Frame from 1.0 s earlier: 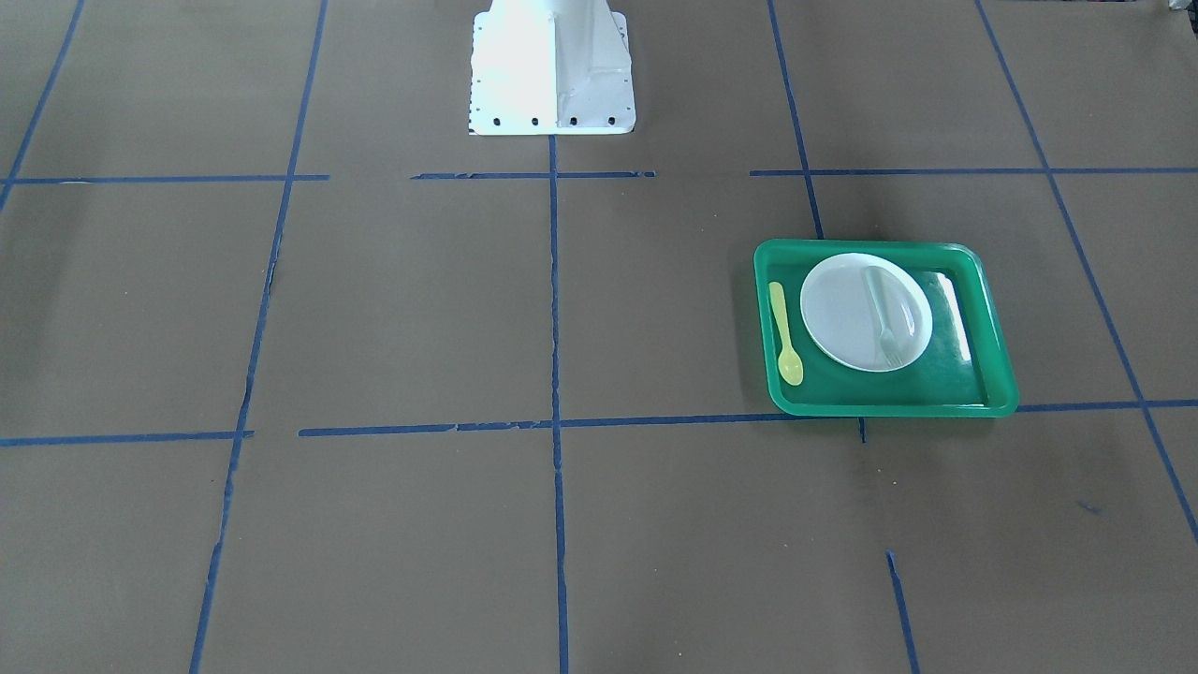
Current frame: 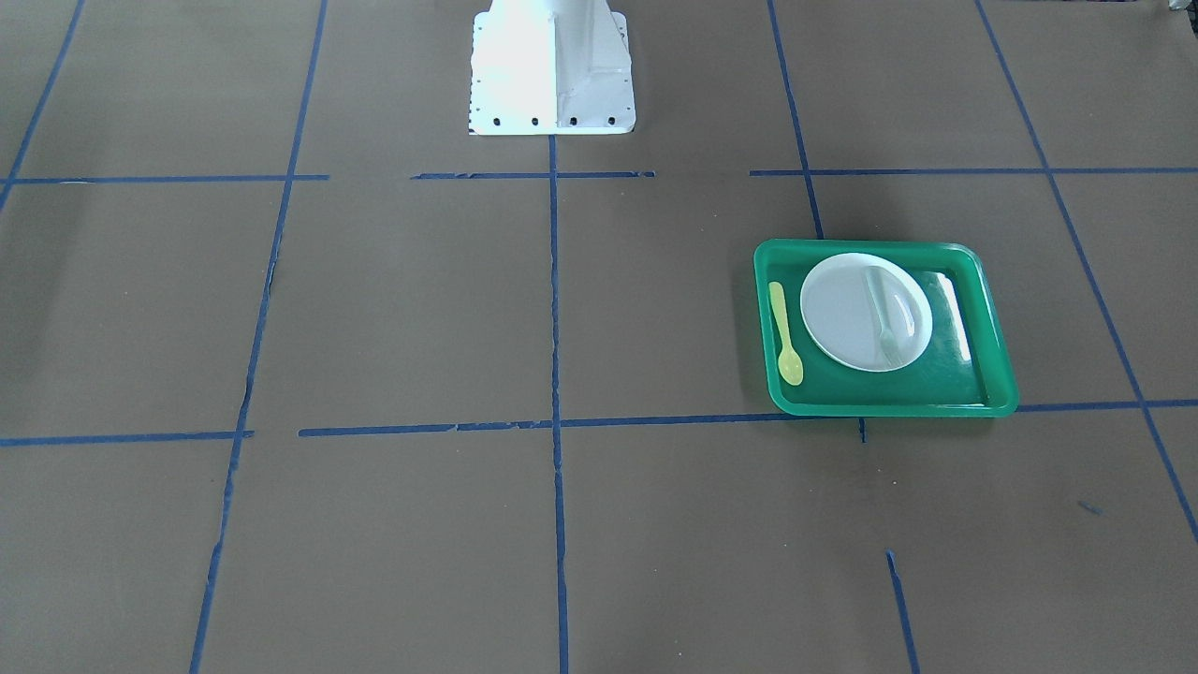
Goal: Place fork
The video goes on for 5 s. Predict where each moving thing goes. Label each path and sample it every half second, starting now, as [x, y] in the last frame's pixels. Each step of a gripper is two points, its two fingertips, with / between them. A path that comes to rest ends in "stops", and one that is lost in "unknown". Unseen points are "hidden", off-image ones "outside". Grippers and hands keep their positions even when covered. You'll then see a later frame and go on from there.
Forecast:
pale translucent plastic fork: [882, 311] [882, 311] [882, 311] [882, 311] [882, 311] [882, 311] [882, 311] [882, 311] [883, 311] [906, 313] [931, 315]
robot's left gripper: outside [1133, 288]/[1060, 277] [983, 292]/[918, 282] [934, 308]/[871, 299] [936, 329]/[873, 326] [915, 331]/[855, 331] [907, 326]/[848, 326] [904, 325]/[851, 325] [895, 325]/[865, 325] [883, 325]/[874, 325] [896, 309]/[887, 309]

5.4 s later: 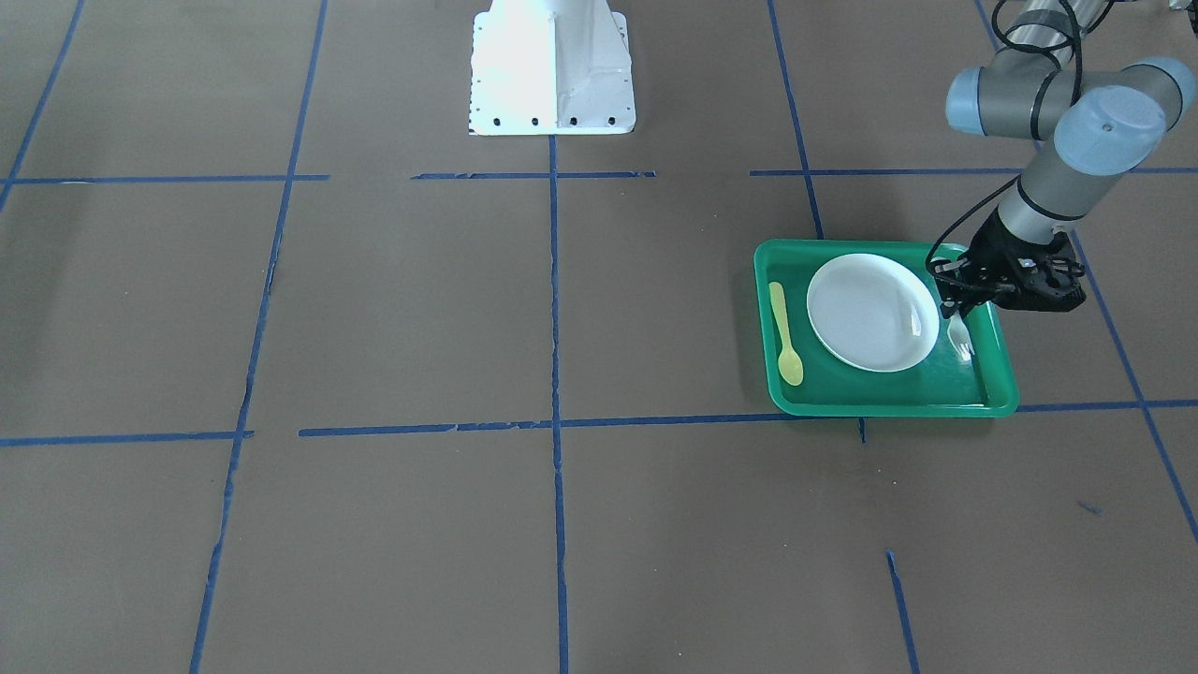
robot's left gripper: [952, 316]/[943, 316] [971, 329]/[962, 329] [970, 331]/[960, 330] [974, 330]/[953, 329] [1024, 324]/[961, 318] [1148, 330]/[1069, 317] outside/[1196, 283] outside outside outside outside

